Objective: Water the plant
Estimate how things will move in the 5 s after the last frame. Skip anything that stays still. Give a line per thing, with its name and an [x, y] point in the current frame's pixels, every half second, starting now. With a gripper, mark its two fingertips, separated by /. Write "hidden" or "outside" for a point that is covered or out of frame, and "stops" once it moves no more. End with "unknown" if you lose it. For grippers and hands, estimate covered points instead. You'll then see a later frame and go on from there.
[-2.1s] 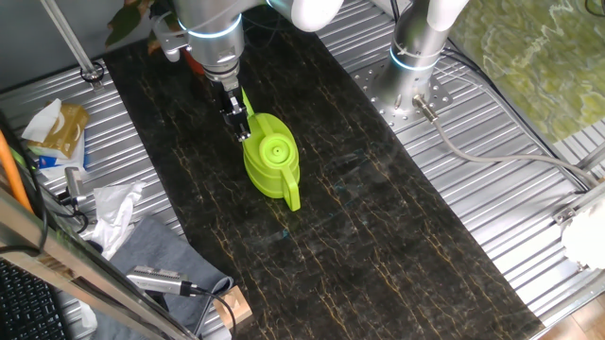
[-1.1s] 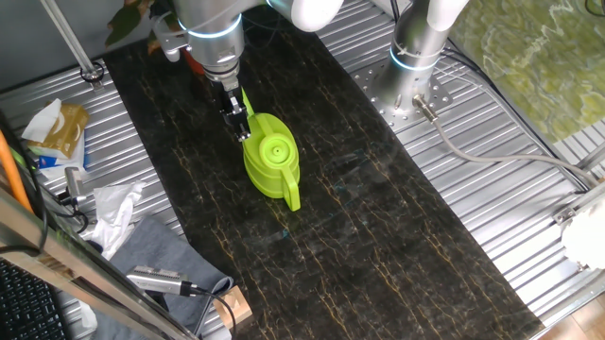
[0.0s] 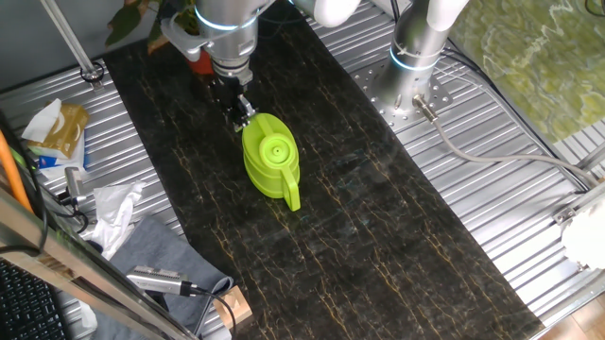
gripper: [240, 132]/[228, 121] [235, 127]/[234, 126] [234, 126]/[234, 126] [234, 126]/[234, 126] [235, 126]/[235, 126] [236, 125]/[236, 125] [238, 128]/[238, 128] [244, 130]/[244, 130] stops

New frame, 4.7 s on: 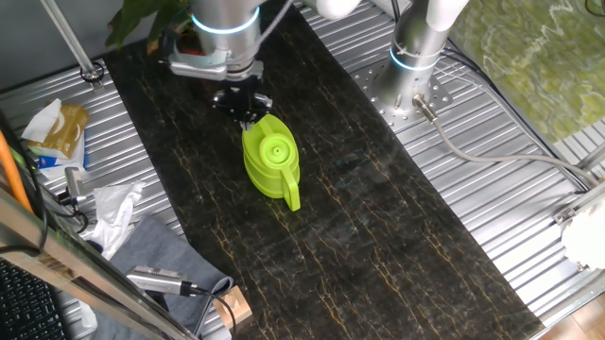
gripper: [247, 128]/[247, 128] [248, 127]/[248, 127] [248, 128]/[248, 128] [250, 128]/[247, 128] [254, 131]/[246, 131] [258, 131]/[241, 132] [258, 131]/[241, 132] [259, 131]/[242, 131] [255, 131]/[245, 131] stops

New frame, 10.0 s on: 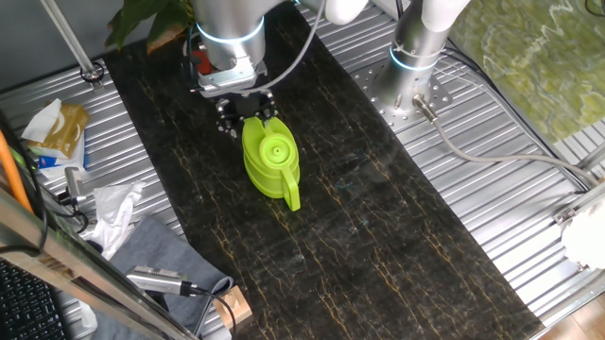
gripper: [262, 127]/[236, 134] [261, 126]/[236, 135] [261, 127]/[236, 135] [263, 128]/[238, 135] [272, 126]/[247, 134] [280, 126]/[255, 134] [280, 126]/[256, 135] [278, 129]/[254, 137] [278, 131]/[254, 139] [278, 136]/[257, 142] [275, 137]/[260, 141]

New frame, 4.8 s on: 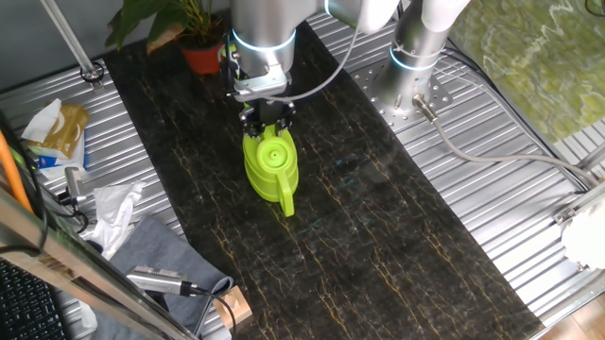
gripper: [276, 137]/[260, 141] [271, 139]/[264, 140] [272, 139]/[264, 140] [272, 139]/[264, 141] [273, 139]/[265, 140] [274, 138]/[266, 139] [275, 136]/[267, 138] [272, 134]/[265, 136] [269, 132]/[261, 133] [266, 128]/[258, 130] [267, 124]/[259, 126]

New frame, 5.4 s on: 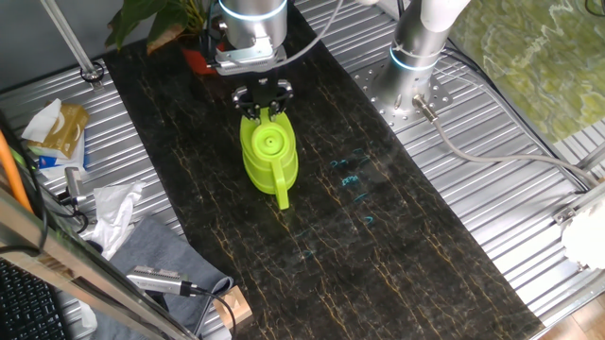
green watering can: [268, 144] [267, 142] [267, 141] [267, 140] [266, 139] [264, 138] [264, 135] stops
gripper: [268, 122]/[260, 124] [268, 120]/[260, 122] [268, 118]/[260, 120] [266, 117]/[258, 119] [265, 115]/[257, 117] [262, 115]/[254, 117] [261, 113]/[253, 115] [262, 107]/[253, 109] stops

